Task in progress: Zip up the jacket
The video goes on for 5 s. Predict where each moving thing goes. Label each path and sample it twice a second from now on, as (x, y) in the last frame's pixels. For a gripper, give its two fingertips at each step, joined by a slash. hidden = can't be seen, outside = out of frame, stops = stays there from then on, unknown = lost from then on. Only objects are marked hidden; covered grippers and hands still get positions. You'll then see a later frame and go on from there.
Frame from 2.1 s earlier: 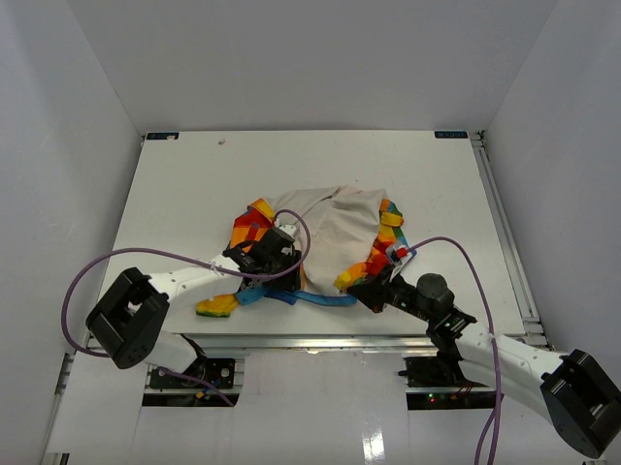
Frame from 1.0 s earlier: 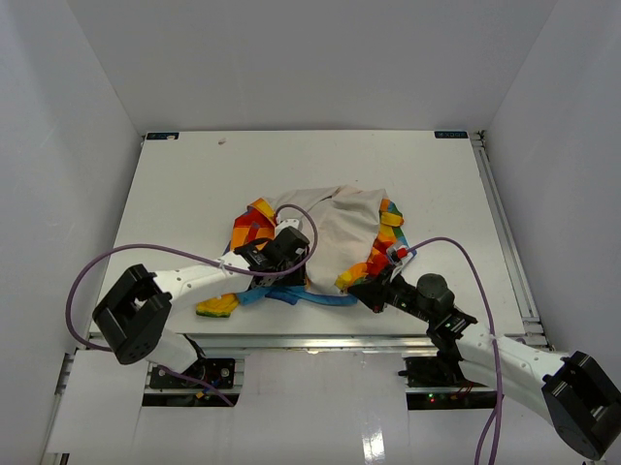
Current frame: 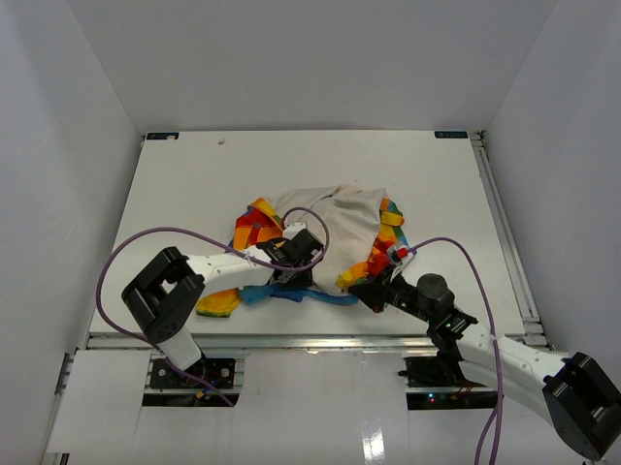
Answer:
robot's left gripper: (297, 282)/(308, 282) (303, 280)/(303, 280) (274, 292)/(274, 292) (283, 310)/(283, 310) (277, 303)/(290, 304) (285, 308)/(296, 309) (290, 307)/(300, 307) (298, 305)/(298, 305) (305, 293)/(305, 293) (318, 285)/(318, 285) (319, 293)/(319, 293)
robot's right gripper: (349, 287)/(349, 287) (349, 287)/(349, 287) (349, 288)/(349, 288) (351, 289)/(351, 289) (351, 288)/(351, 288) (351, 288)/(351, 288) (352, 287)/(352, 287) (352, 286)/(352, 286) (349, 287)/(349, 287) (336, 285)/(336, 285) (331, 299)/(331, 299)

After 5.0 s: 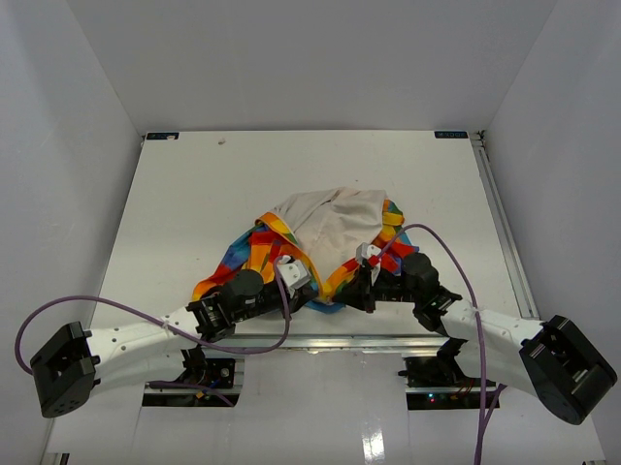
robot's left gripper: (318, 293)/(318, 293) (323, 297)/(323, 297) (323, 296)/(323, 296) (321, 298)/(321, 298) (319, 297)/(319, 297) (317, 295)/(317, 295) (319, 298)/(319, 298) (320, 300)/(320, 300) (320, 303)/(320, 303) stops

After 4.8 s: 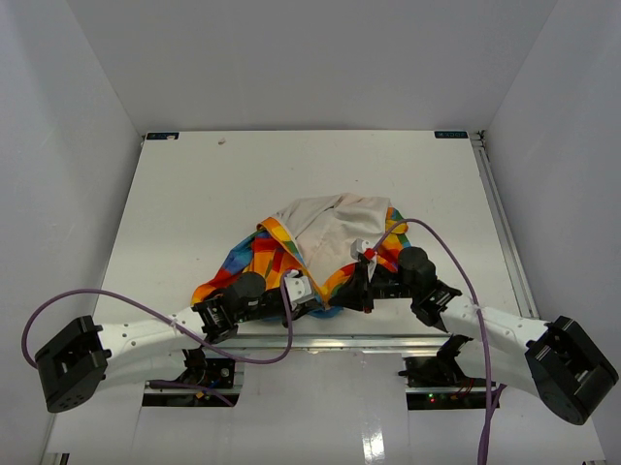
robot's right gripper: (328, 300)/(328, 300) (327, 294)/(327, 294) (325, 290)/(325, 290) (326, 291)/(326, 291) (326, 291)/(326, 291) (328, 291)/(328, 291) (326, 287)/(326, 286) (333, 275)/(340, 265) (335, 274)/(351, 254) (332, 307)/(340, 285) (335, 317)/(341, 297)

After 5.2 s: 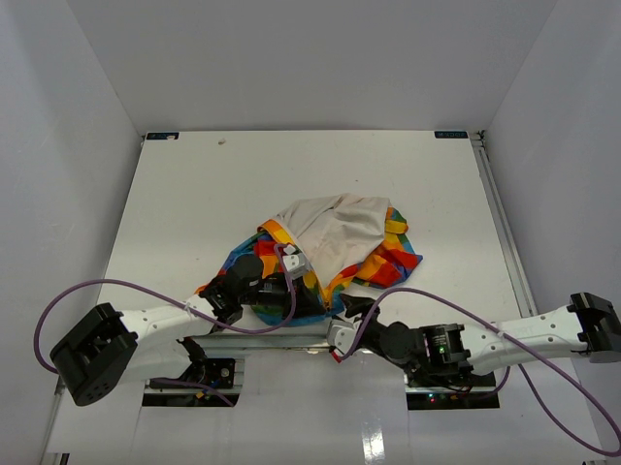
robot's left gripper: (326, 311)/(326, 311) (326, 312)/(326, 312) (326, 312)/(326, 312) (326, 311)/(326, 311) (326, 311)/(326, 311) (326, 311)/(326, 311) (326, 311)/(326, 311) (327, 304)/(327, 304) (328, 290)/(328, 290) (328, 293)/(328, 293) (321, 298)/(321, 298)
robot's right gripper: (332, 315)/(338, 296) (327, 318)/(331, 300) (325, 315)/(329, 301) (324, 310)/(327, 302) (329, 305)/(330, 302) (329, 304)/(329, 303) (329, 301)/(329, 301) (329, 290)/(329, 290) (325, 272)/(325, 272) (324, 252)/(324, 252) (326, 221)/(326, 221)

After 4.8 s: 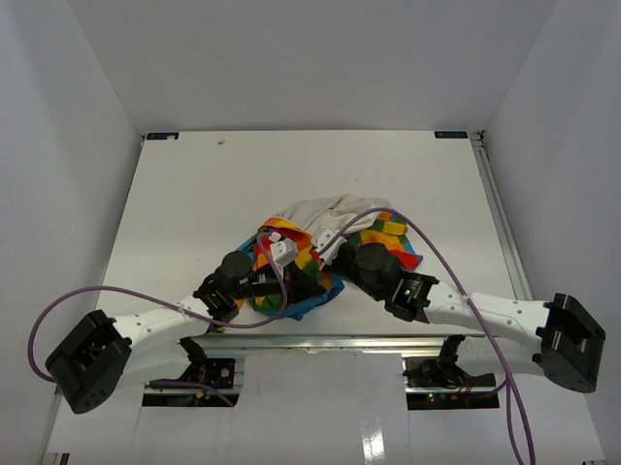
rainbow jacket with white lining: (317, 255) (323, 255) (328, 255) (328, 256) (328, 257) (328, 257) (327, 256) (321, 261) (314, 270) (314, 273) (323, 261)
robot's left gripper: (326, 293)/(326, 293) (318, 300)/(318, 300) (310, 301)/(310, 301) (295, 296)/(302, 301) (303, 233)/(321, 241) (304, 257)/(320, 265) (301, 257)/(301, 257) (305, 264)/(305, 264) (308, 295)/(308, 295) (304, 295)/(304, 295) (304, 291)/(304, 291)
robot's right gripper: (323, 238)/(323, 238) (330, 203)/(330, 203) (362, 177)/(362, 177) (393, 144)/(393, 144) (361, 196)/(381, 189) (355, 226)/(374, 219) (374, 217)/(374, 217) (352, 183)/(355, 181) (363, 179)/(378, 173) (359, 246)/(380, 242) (386, 190)/(386, 190)

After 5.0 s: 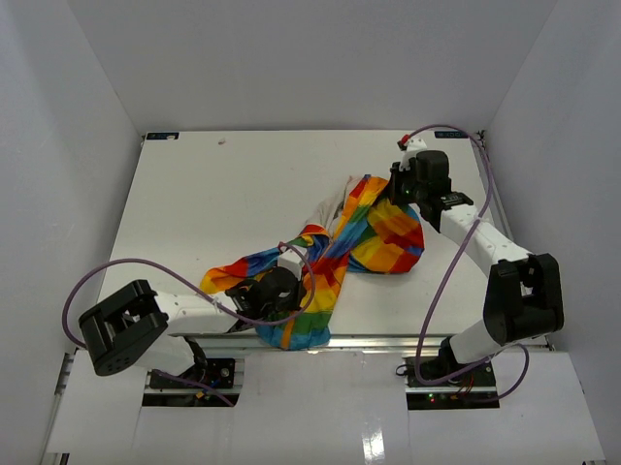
rainbow jacket with white lining: (323, 261) (319, 268) (315, 273) (313, 276) (313, 276) (315, 274) (314, 275) (311, 277) (311, 275) (314, 272) (318, 267)
robot's left gripper: (304, 291)/(304, 291) (304, 295)/(304, 295) (306, 300)/(306, 300) (307, 302)/(307, 302) (306, 302)/(306, 302) (302, 300)/(302, 300) (300, 299)/(300, 299) (300, 299)/(300, 299) (301, 299)/(301, 299) (298, 291)/(298, 291) (296, 276)/(296, 276)
robot's right gripper: (386, 190)/(386, 190) (385, 198)/(399, 195) (311, 212)/(321, 199) (287, 231)/(296, 215) (290, 244)/(299, 226) (292, 218)/(292, 218) (290, 223)/(298, 207) (290, 254)/(297, 236) (292, 236)/(293, 235) (308, 219)/(308, 219) (321, 207)/(321, 207)

